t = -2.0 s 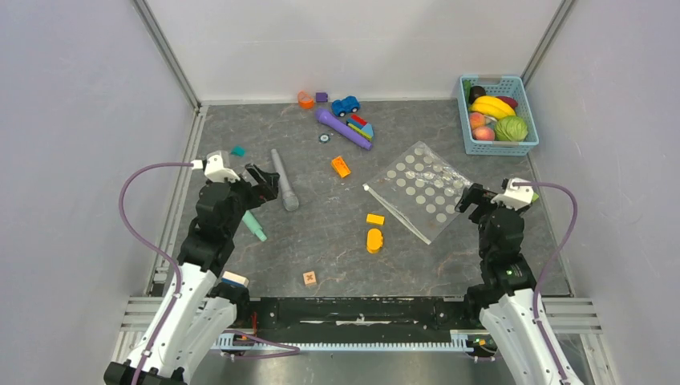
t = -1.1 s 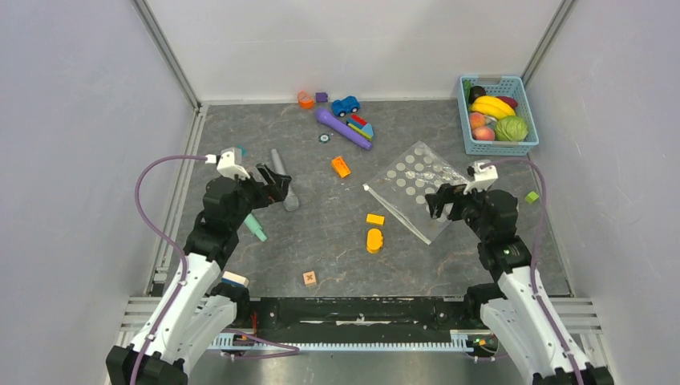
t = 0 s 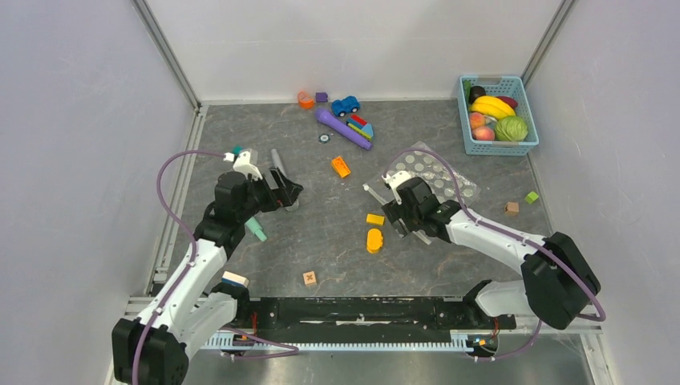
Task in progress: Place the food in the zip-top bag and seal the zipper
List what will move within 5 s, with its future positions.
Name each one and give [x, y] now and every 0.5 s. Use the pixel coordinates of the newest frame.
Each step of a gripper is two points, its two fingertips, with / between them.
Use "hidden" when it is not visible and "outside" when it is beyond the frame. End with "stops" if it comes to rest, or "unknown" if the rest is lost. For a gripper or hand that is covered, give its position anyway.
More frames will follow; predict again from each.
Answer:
clear dotted zip-top bag: [421, 190] [421, 190] [423, 185] [420, 176] [381, 155] [342, 161] [328, 167] [327, 167] [336, 173] stops
left gripper: [275, 168]/[302, 188] [280, 170]/[305, 190] [281, 170]/[307, 191] [287, 169]/[315, 191] [328, 154]/[358, 178] [318, 151]/[337, 177] [308, 168]/[316, 182] [303, 186]/[309, 191] [318, 189]/[323, 194] [333, 181]/[338, 185] [335, 174]/[339, 178]
right gripper: [390, 220]/[405, 233] [397, 214]/[405, 224] [401, 214]/[406, 220] [402, 202]/[406, 209] [376, 176]/[381, 183] [339, 182]/[343, 185] [335, 181]/[339, 185] [362, 180]/[366, 186] [371, 193]/[377, 202] [375, 193]/[386, 203] [428, 145]/[444, 150]

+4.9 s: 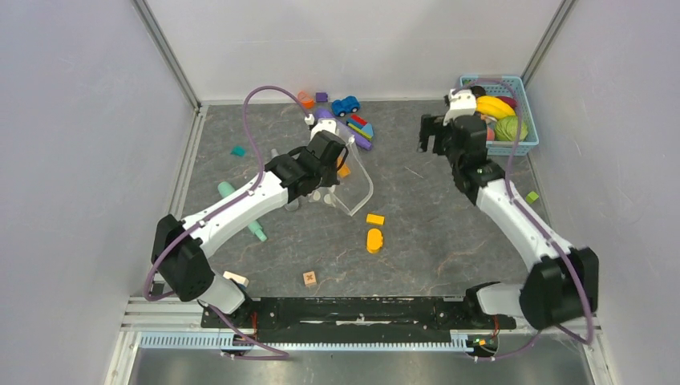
clear dotted zip-top bag: [338, 178] [315, 177] [305, 173] [313, 174] [322, 175] [328, 176] stops
light blue plastic basket: [497, 115] [497, 115] [492, 116] [469, 136] [443, 161] [427, 177] stops
green cabbage: [511, 129] hidden hidden hidden hidden hidden [446, 183] [446, 182] [429, 187] [379, 207] [353, 235]
pinkish-red peach: [483, 134] [483, 134] [477, 135] hidden hidden [428, 210] [430, 208] [430, 207] [430, 207] hidden hidden
yellow banana bunch: [492, 106] hidden [491, 110] [465, 129] [435, 153] [417, 168] stops
dark round fruit: [477, 93] [477, 93] hidden hidden hidden [396, 156] stops
purple-red sweet potato: [507, 102] hidden [506, 106] hidden hidden [420, 153] stops
slim green vegetable: hidden [466, 91] [465, 91] [436, 115] [405, 143] [385, 161] stops
left gripper: [336, 175]/[340, 180] [330, 163]/[335, 166] [321, 165]/[325, 167] [323, 176]/[328, 178] [325, 188]/[330, 190] [326, 197]/[331, 199] [327, 199]/[332, 201] [327, 200]/[333, 202] [327, 202]/[332, 204] stops
right gripper: [423, 148]/[440, 153] [463, 121]/[478, 127] [457, 131]/[466, 136] [440, 158]/[451, 162] [422, 188]/[436, 192] [418, 203]/[436, 206] [432, 193]/[459, 195] [439, 189]/[458, 191] [430, 193]/[441, 196] [393, 207]/[393, 212] [369, 229]/[367, 235]

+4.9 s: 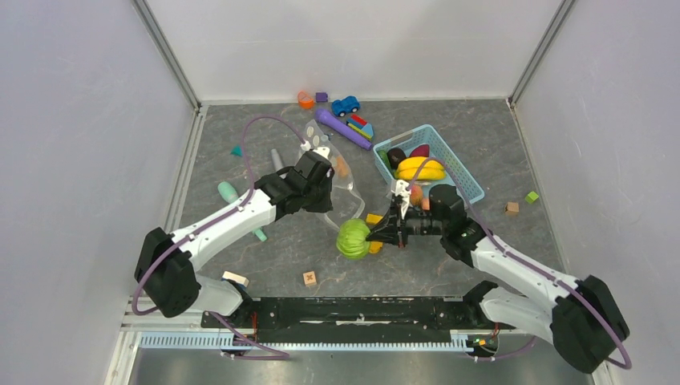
clear dotted zip-top bag: [330, 179] [330, 180] [335, 182] [335, 184] [336, 185] [338, 187] [339, 191] [342, 194] [344, 195] stops
green cabbage: [354, 238] [350, 212] [355, 197] [352, 200] [349, 203] [346, 207] stops
right gripper: [370, 232]/[368, 238] [363, 205]/[361, 211] [365, 192]/[364, 197] [358, 197]/[357, 202] [352, 194]/[354, 206] [345, 192]/[350, 210] [342, 199]/[353, 219] [351, 209]/[368, 232] [394, 215]/[413, 220] [418, 198]/[436, 201] [418, 205]/[439, 207]

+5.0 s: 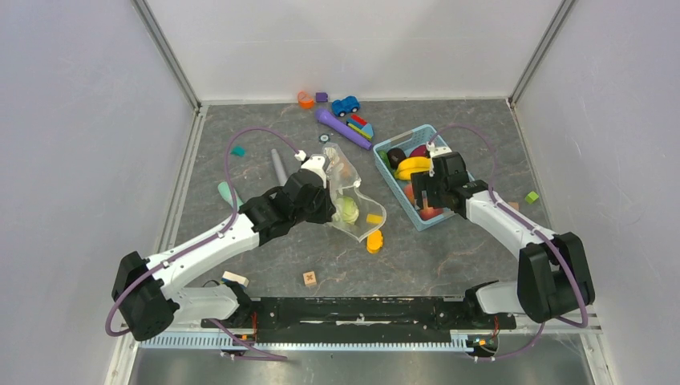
clear dotted zip-top bag: [347, 197] [348, 198] [348, 198] [349, 198] [351, 198] [345, 200] [346, 210] stops
green cabbage: [344, 210] [345, 211] [345, 211] [346, 211] [347, 213] [338, 217] [346, 235] stops
pinkish-red peach: [431, 207] [432, 206] [429, 198] [409, 192] [372, 234] [367, 207] [371, 186] [369, 197] [372, 227] stops
left gripper: [330, 210]/[336, 212] [331, 211]/[337, 213] [331, 211]/[337, 213] [332, 211]/[337, 213] [334, 213]/[339, 215] [342, 210]/[347, 212] [352, 206]/[358, 208] [351, 205]/[356, 208] [347, 206]/[352, 208] [343, 206]/[348, 208] [341, 206]/[346, 208]
right gripper: [418, 205]/[439, 207] [419, 207]/[441, 208] [420, 198]/[440, 203] [403, 194]/[419, 210] [376, 217]/[372, 249] [377, 195]/[362, 221] [380, 185]/[362, 196] [379, 195]/[360, 202] [381, 212]/[363, 215] [397, 205]/[376, 204] [424, 194]/[405, 189]

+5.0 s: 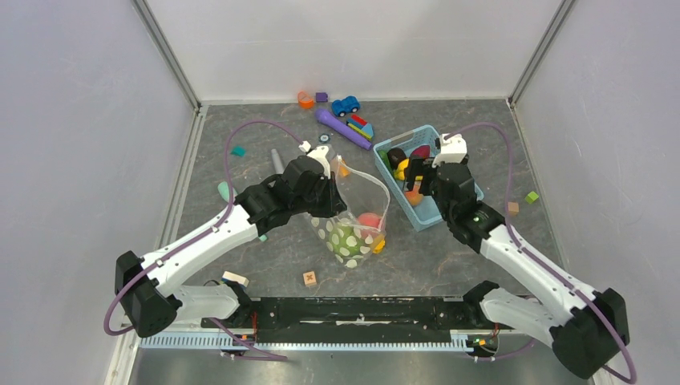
orange peach: [413, 195] [413, 195] [414, 195] [417, 197] [420, 195] [406, 177] [379, 183] [360, 195] [365, 190] [360, 204] [332, 219]
right gripper: [426, 192]/[408, 188] [425, 196]/[409, 190] [423, 203]/[405, 191] [425, 206]/[409, 195] [428, 204]/[412, 194] [417, 180]/[401, 183] [394, 176]/[377, 194] [374, 184]/[357, 206] [378, 182]/[360, 199] [376, 189]/[359, 206] [380, 191]/[361, 200]

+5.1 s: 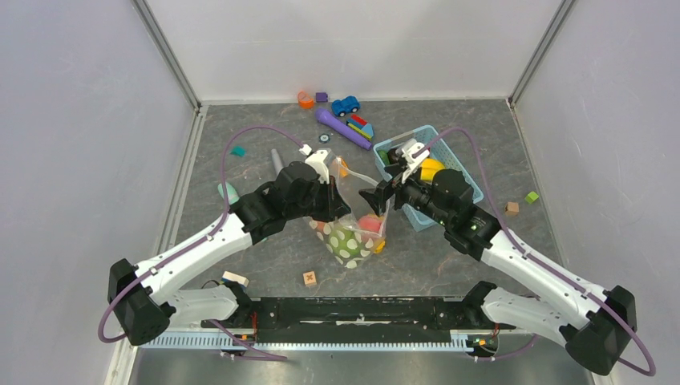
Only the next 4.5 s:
yellow banana bunch: [422, 169] [422, 169] [422, 170] [423, 171] [423, 170] [423, 168] [424, 163] [418, 152] [410, 132] [385, 148]
right gripper: [381, 191]/[362, 197] [421, 185]/[402, 182] [417, 179]/[395, 174] [420, 165]/[404, 177] [422, 163]/[407, 179] [422, 162]/[410, 178] [422, 157]/[411, 175] [418, 148]/[410, 168] [419, 130]/[410, 152] [400, 141]/[390, 166]

